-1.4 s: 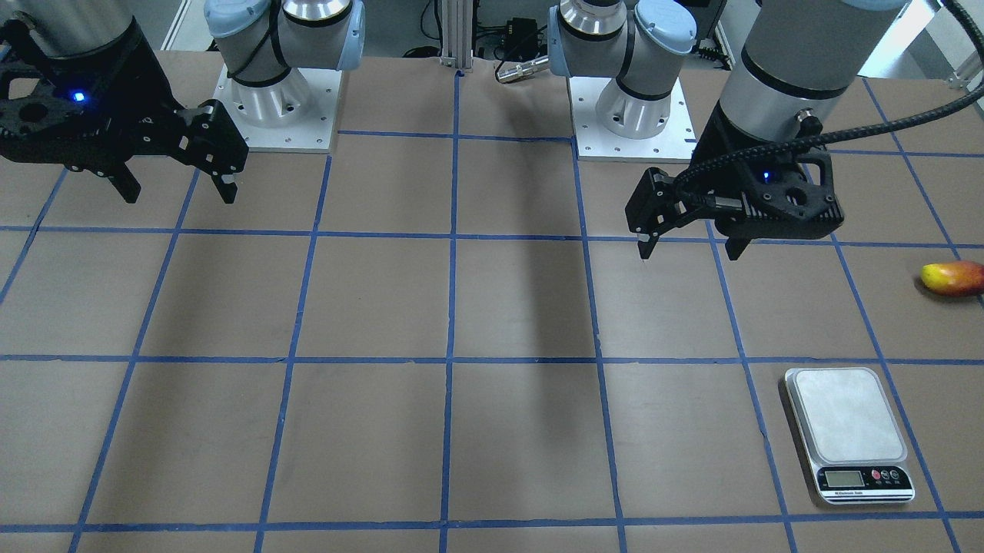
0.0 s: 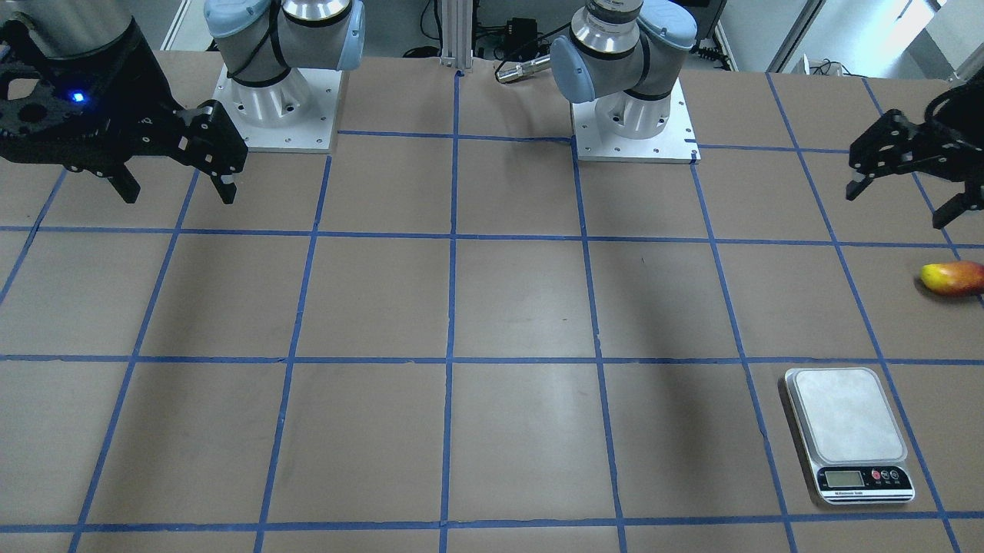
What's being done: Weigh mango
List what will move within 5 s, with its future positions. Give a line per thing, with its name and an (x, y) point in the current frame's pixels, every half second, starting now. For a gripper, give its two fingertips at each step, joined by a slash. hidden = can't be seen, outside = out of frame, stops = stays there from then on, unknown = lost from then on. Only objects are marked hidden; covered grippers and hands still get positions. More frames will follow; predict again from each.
red-yellow mango: (953, 278) (953, 278) (953, 278) (953, 278) (953, 278) (956, 278) (960, 282) (948, 323) (937, 365) (921, 398) (894, 409)
robot's left gripper: (932, 221)/(854, 195) outside/(964, 186) outside outside/(972, 238) outside/(961, 253) (978, 299)/(956, 262) (982, 296)/(965, 266) outside outside (928, 424)/(905, 381) (898, 434)/(876, 392)

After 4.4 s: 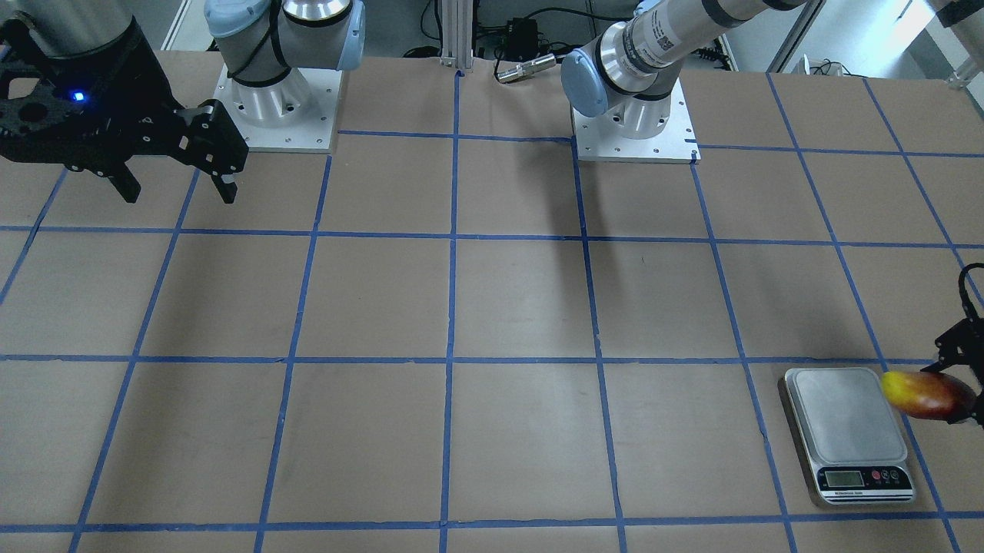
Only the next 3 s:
red-yellow mango: (929, 395) (901, 406) (875, 416) stops
robot's left gripper: (950, 415)/(927, 372) (901, 433)/(879, 390) (894, 438)/(873, 396) (905, 443)/(875, 387) (932, 390)/(888, 330) (937, 261)/(874, 209) (857, 196)/(787, 163)

